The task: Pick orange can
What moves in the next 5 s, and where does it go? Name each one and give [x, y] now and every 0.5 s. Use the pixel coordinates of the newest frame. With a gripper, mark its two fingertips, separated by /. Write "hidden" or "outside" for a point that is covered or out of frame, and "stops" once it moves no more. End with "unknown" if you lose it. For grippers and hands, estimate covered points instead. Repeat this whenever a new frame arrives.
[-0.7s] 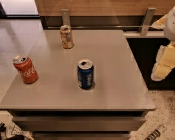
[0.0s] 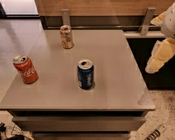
robot gripper: [148, 71]/[151, 22] [130, 56]/[143, 18] [115, 47]/[133, 17] [101, 46]/[120, 20] [95, 45]/[114, 21] [90, 44]/[109, 21] [78, 42]/[95, 23] [68, 43]/[85, 25] [62, 45]/[77, 29] [58, 44]/[68, 32] [57, 42]/[63, 34]

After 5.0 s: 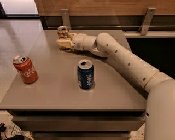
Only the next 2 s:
orange can: [64, 38] [64, 38] [64, 37] [66, 33] [70, 25]
robot gripper: [57, 42]/[63, 34] [57, 42]/[62, 34] [58, 41]/[63, 33] [60, 37]/[65, 29] [63, 29]/[69, 21]

